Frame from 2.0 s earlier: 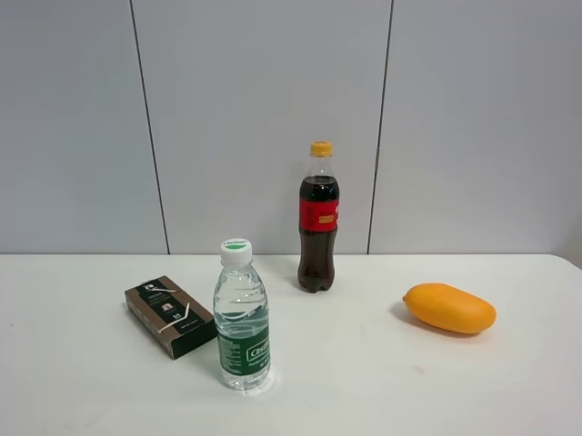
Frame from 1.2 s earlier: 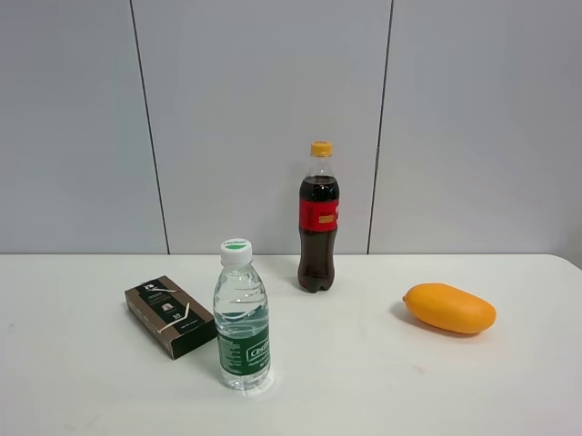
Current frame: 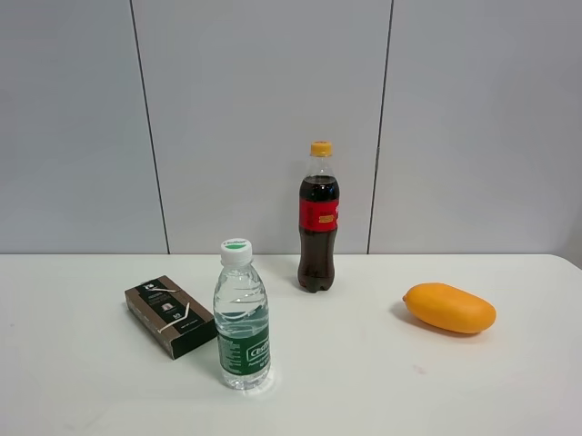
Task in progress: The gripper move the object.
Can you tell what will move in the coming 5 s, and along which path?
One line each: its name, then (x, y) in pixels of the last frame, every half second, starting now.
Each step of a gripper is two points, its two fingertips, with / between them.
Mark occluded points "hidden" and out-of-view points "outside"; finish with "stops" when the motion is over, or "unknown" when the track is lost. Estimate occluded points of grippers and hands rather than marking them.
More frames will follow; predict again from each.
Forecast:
black two-finger gripper: outside outside (70, 128)/(148, 104) (93, 189)/(170, 166) (84, 240)/(166, 219) (107, 276)/(186, 253) (131, 295)/(205, 271) (124, 303)/(198, 281) (123, 316)/(196, 294) (125, 327)/(196, 305) (130, 326)/(196, 307)

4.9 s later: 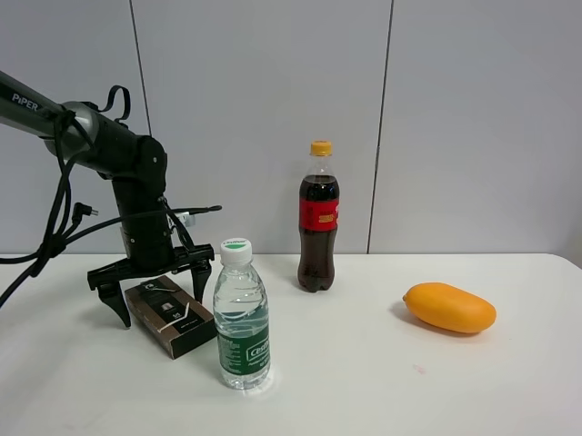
brown coffee capsule box: (171, 316) (169, 319) (164, 319) (130, 231) (115, 76) (230, 11) (406, 54) (432, 162) (437, 272) (438, 335) (444, 357)
black two-finger gripper: (128, 326)/(197, 306) (134, 327)/(192, 309) (135, 324)/(187, 311) (105, 232)/(159, 231) (106, 74)/(156, 87) (224, 4)/(269, 15) (400, 53)/(436, 68) (428, 179)/(447, 195) (438, 283)/(452, 306) (440, 345)/(451, 371) (447, 367)/(457, 394)

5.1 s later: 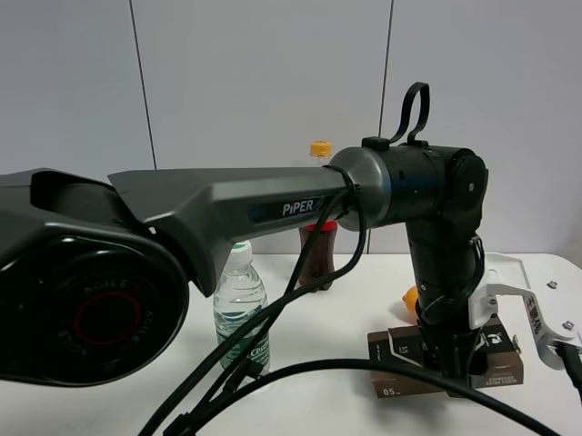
brown coffee capsule box: (446, 359) (447, 369) (448, 375) stops
black two-finger gripper: (448, 369)/(458, 396) (448, 355)/(461, 390) (389, 250)/(411, 284) (244, 10)/(283, 30) outside outside outside outside outside outside outside

